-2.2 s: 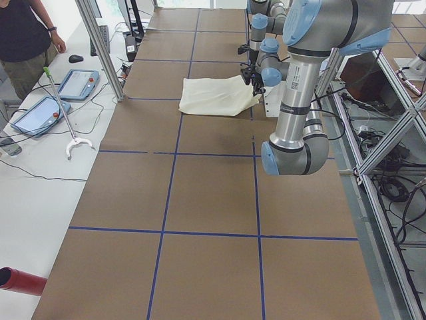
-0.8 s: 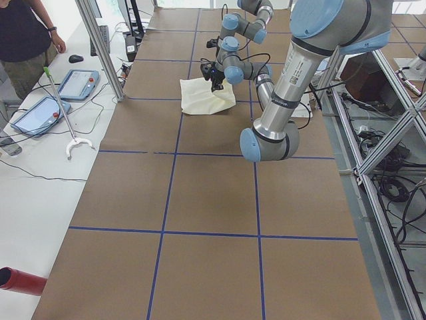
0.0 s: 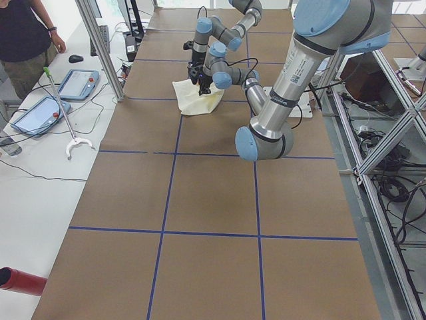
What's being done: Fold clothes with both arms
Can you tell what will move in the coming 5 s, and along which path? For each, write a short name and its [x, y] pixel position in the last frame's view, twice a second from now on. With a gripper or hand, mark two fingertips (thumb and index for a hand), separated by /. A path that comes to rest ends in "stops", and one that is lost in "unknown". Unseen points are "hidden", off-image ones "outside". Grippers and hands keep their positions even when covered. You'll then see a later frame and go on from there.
robot's left gripper: [200, 94]/[200, 94] [188, 95]/[188, 94] [182, 101]/[182, 100] [177, 102]/[177, 101] [173, 107]/[171, 103] [181, 100]/[179, 86] [185, 92]/[183, 77] [186, 85]/[185, 70] stops
robot's right gripper: [195, 80]/[195, 80] [186, 82]/[186, 82] [181, 87]/[183, 86] [171, 83]/[181, 81] [167, 78]/[178, 75] [178, 81]/[187, 76] [192, 88]/[199, 79] [194, 90]/[198, 79] [191, 88]/[194, 77] [188, 88]/[190, 77] [186, 89]/[189, 78]

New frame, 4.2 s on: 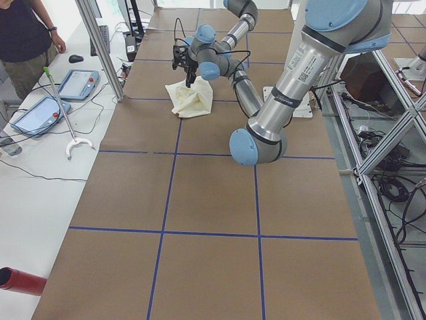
robot's left gripper: [188, 82]/[187, 67] [188, 83]/[187, 67] [188, 84]/[187, 68] [189, 84]/[188, 68] [189, 83]/[188, 67] [190, 83]/[189, 67] [191, 83]/[189, 68] [197, 88]/[195, 73] [209, 97]/[206, 82] [197, 103]/[195, 88] [193, 104]/[193, 89]
robot's right gripper: [190, 88]/[192, 77] [186, 89]/[189, 78] [185, 89]/[188, 78] [183, 89]/[185, 78] [182, 89]/[185, 78] [179, 89]/[181, 78] [170, 83]/[172, 72] [162, 73]/[165, 63] [167, 59]/[171, 50] [177, 50]/[181, 42] [178, 49]/[182, 41]

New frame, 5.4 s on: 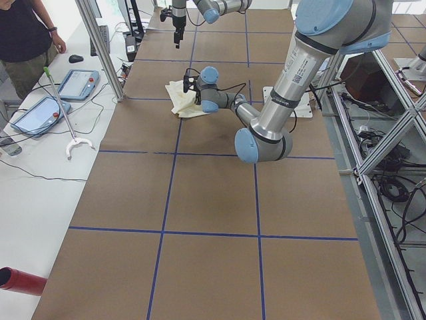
robot's left gripper: [196, 101]/[197, 86] [201, 102]/[201, 87] [210, 100]/[211, 85] [219, 102]/[221, 87] [224, 102]/[225, 87] [209, 105]/[210, 90] [204, 105]/[205, 90] [210, 102]/[212, 87] [223, 98]/[225, 84] [233, 97]/[236, 82] [217, 102]/[220, 87]

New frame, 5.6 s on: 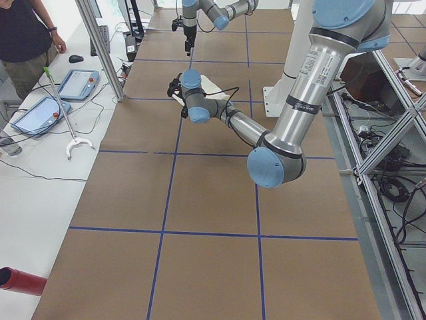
human hand on the right: [57, 49]/[61, 53] [57, 49]/[61, 53] [57, 49]/[61, 53] [57, 49]/[61, 53] [57, 49]/[61, 53] [57, 49]/[61, 53] [57, 49]/[61, 53] [57, 49]/[61, 53] [57, 49]/[61, 53] [48, 35]/[52, 38] [33, 9]/[36, 11]
robot's left gripper: [186, 115]/[194, 101] [173, 123]/[182, 109] [171, 124]/[181, 110] [171, 124]/[181, 111] [171, 124]/[181, 111] [171, 125]/[181, 111] [171, 126]/[180, 113] [171, 127]/[180, 113] [167, 128]/[177, 114] [155, 150]/[166, 135] [148, 183]/[161, 166]
robot's right gripper: [189, 57]/[193, 48] [181, 72]/[187, 64] [180, 88]/[187, 79] [183, 95]/[190, 88] [185, 98]/[190, 92] [186, 95]/[186, 94] [181, 91]/[181, 90] [178, 90]/[178, 90] [171, 84]/[178, 79] [182, 56]/[188, 48] [194, 24]/[195, 16]

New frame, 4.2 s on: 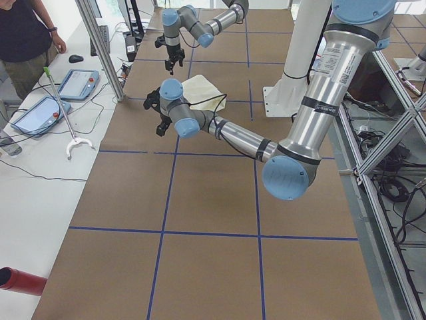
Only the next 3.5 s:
human hand on the right: [57, 49]/[61, 53] [42, 24]/[45, 27] [28, 1]/[31, 3] outside outside outside outside [30, 6]/[27, 18]
robot's left gripper: [162, 134]/[173, 120] [151, 164]/[163, 149] [155, 196]/[167, 178] [173, 217]/[183, 197] [189, 224]/[198, 201] [191, 223]/[199, 201] [192, 222]/[198, 199] [194, 219]/[197, 196]
robot's right gripper: [173, 75]/[182, 67] [188, 42]/[191, 33] [199, 14]/[198, 7] [204, 3]/outside stops

